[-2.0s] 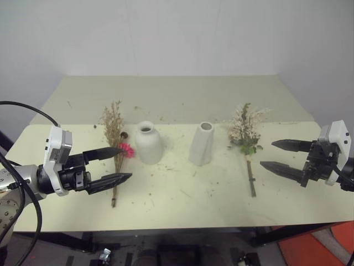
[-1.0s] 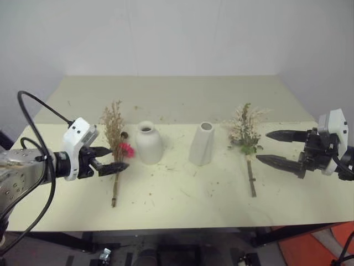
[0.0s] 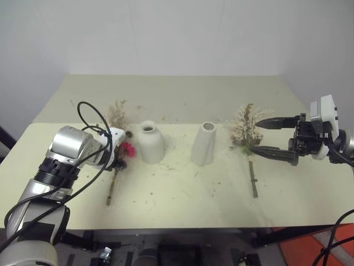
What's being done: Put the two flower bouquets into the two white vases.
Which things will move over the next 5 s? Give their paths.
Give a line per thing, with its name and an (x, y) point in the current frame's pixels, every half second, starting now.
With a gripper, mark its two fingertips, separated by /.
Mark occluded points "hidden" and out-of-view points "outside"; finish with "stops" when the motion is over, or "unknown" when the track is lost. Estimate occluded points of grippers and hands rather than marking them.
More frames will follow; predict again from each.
dried bouquet with magenta flower: (117, 145) (106, 103) (130, 69) (147, 42) (137, 39) (139, 63) (142, 75) (138, 86) (138, 86) (137, 85) (135, 86)
left gripper: (121, 162)/(126, 165) (112, 134)/(116, 141) (142, 98)/(146, 103) (165, 70)/(168, 73) (154, 69)/(157, 71) (155, 94)/(158, 96) (145, 100)/(159, 108) (133, 116)/(145, 130) (142, 119)/(152, 143) (161, 121)/(168, 144) (160, 119)/(168, 142)
right gripper: (255, 124)/(248, 149) (254, 127)/(248, 151) (246, 122)/(239, 145) (240, 117)/(231, 141) (240, 118)/(231, 141) (240, 119)/(231, 141) (240, 119)/(231, 141) (243, 123)/(235, 146) (262, 139)/(248, 153) (256, 147)/(240, 160) (245, 156)/(241, 160)

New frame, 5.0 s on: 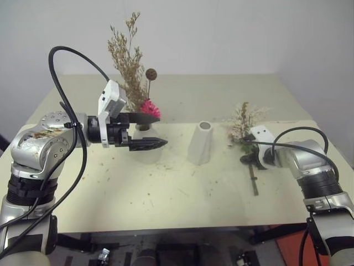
cream bouquet with green leaves: (247, 140) (264, 97) (268, 25) (235, 30) (227, 34) (221, 39) (215, 47) (213, 58) (213, 76) (210, 85) (212, 86)
left gripper: (160, 119)/(168, 142) (159, 119)/(167, 141) (161, 118)/(169, 140) (160, 117)/(169, 139) (160, 118)/(168, 140) (159, 118)/(168, 140) (159, 119)/(168, 140) (158, 119)/(166, 140) (158, 119)/(166, 140) (154, 121)/(163, 142) (131, 130)/(143, 150)
right gripper: (245, 156)/(241, 160) (258, 125)/(254, 127) (249, 52)/(244, 52) (219, 58)/(215, 58) (212, 63)/(208, 64) (207, 68)/(203, 69) (202, 78)/(197, 79) (201, 93)/(196, 93) (213, 107)/(192, 115) (233, 126)/(216, 142) (256, 137)/(242, 156)

